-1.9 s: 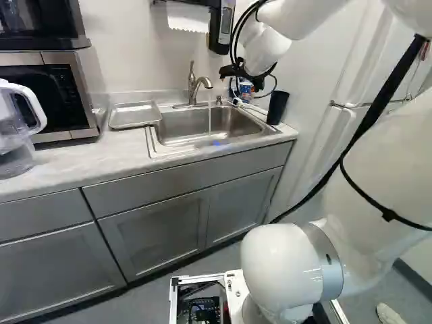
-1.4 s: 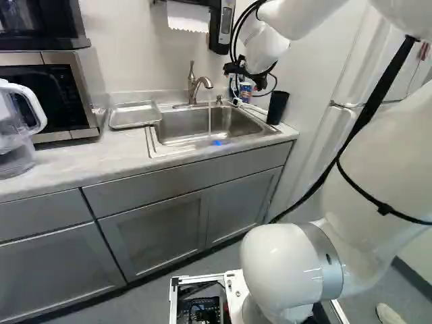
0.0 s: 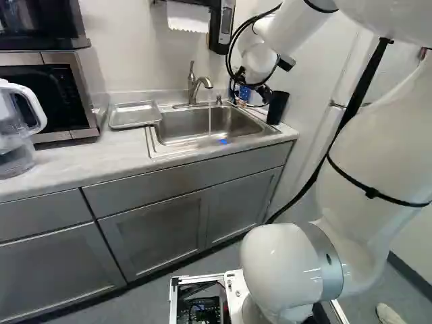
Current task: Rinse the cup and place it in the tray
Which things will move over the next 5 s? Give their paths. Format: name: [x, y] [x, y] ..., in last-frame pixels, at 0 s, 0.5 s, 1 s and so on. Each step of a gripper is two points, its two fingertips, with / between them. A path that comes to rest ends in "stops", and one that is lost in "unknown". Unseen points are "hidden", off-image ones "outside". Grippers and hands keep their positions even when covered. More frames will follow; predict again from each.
black robot gripper: [250, 88]/[269, 99] [253, 92]/[270, 104] [256, 95]/[272, 107] [259, 98]/[274, 111] [264, 100]/[279, 115] [270, 103]/[286, 118] [274, 104]/[289, 118] [276, 104]/[289, 116] [277, 105]/[288, 114] [277, 102]/[287, 111] [277, 99]/[287, 107]

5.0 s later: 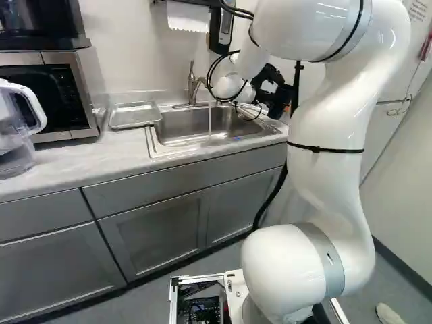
black plastic cup: [281, 102] [281, 93] [280, 84] [275, 82] [270, 82] [268, 79] [264, 76] [257, 74] [249, 74] hidden hidden
black robot gripper: [277, 99]/[287, 107] [277, 90]/[288, 99] [274, 81]/[286, 88] [269, 80]/[282, 86] [263, 80]/[277, 85] [260, 78]/[275, 83] [257, 74]/[273, 79] [249, 72]/[266, 77] [241, 73]/[259, 77] [237, 74]/[255, 77] [237, 75]/[254, 77]

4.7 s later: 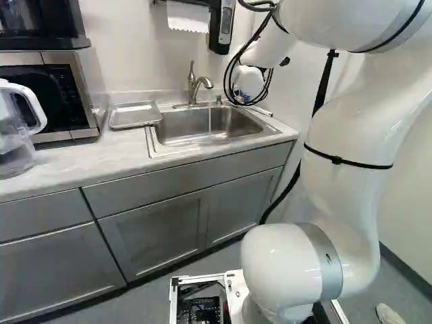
black plastic cup: hidden hidden hidden [242, 88] [242, 90] [240, 95] [237, 100] [232, 106] [223, 110] [214, 115] [209, 115]
black robot gripper: [237, 74]/[254, 77] [236, 75]/[254, 78] [235, 79]/[253, 81] [234, 86]/[251, 88] [233, 92]/[250, 93] [232, 96]/[249, 97] [229, 100]/[246, 102] [223, 106]/[240, 107] [215, 111]/[232, 111] [206, 115]/[223, 115] [200, 115]/[217, 116]

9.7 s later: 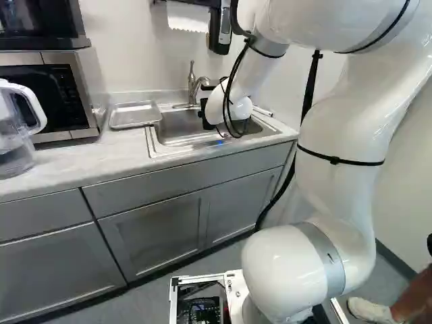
black plastic cup: [209, 114] [203, 114] [195, 112] [191, 107] [188, 100] [184, 92] [180, 87] [177, 86] [174, 87] stops
black robot gripper: [200, 114]/[217, 115] [195, 114]/[212, 114] [187, 113]/[204, 113] [182, 108]/[200, 108] [178, 102]/[197, 102] [174, 93]/[193, 94] [170, 86]/[189, 89] [167, 82]/[185, 90] [166, 80]/[181, 93] [167, 77]/[178, 95] [169, 76]/[175, 95]

